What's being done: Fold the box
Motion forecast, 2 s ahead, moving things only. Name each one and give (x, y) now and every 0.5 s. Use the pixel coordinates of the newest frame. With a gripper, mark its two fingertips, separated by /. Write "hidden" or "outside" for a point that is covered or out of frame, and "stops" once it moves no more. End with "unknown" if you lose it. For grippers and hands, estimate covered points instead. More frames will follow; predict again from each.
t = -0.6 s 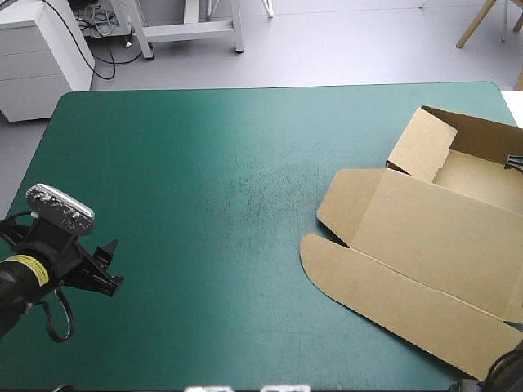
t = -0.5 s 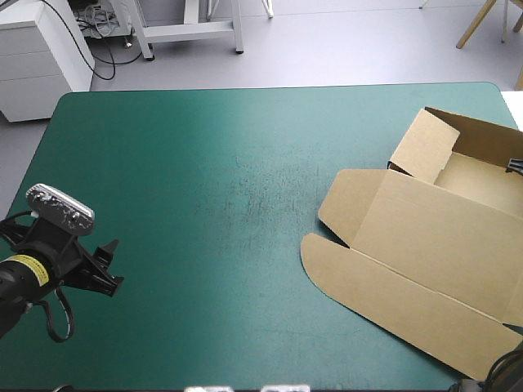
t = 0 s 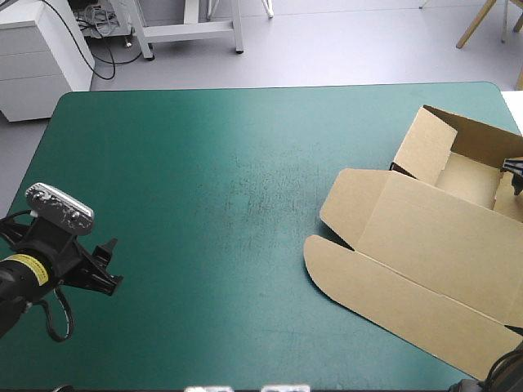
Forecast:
left gripper: (89, 223)/(116, 239) (88, 221)/(115, 236) (75, 209)/(104, 221) (87, 213)/(116, 225) (102, 232)/(131, 244)
right gripper: (516, 194)/(521, 186) (484, 156)/(498, 149) (396, 135)/(416, 127) (357, 178)/(379, 166) (367, 237)/(384, 226)

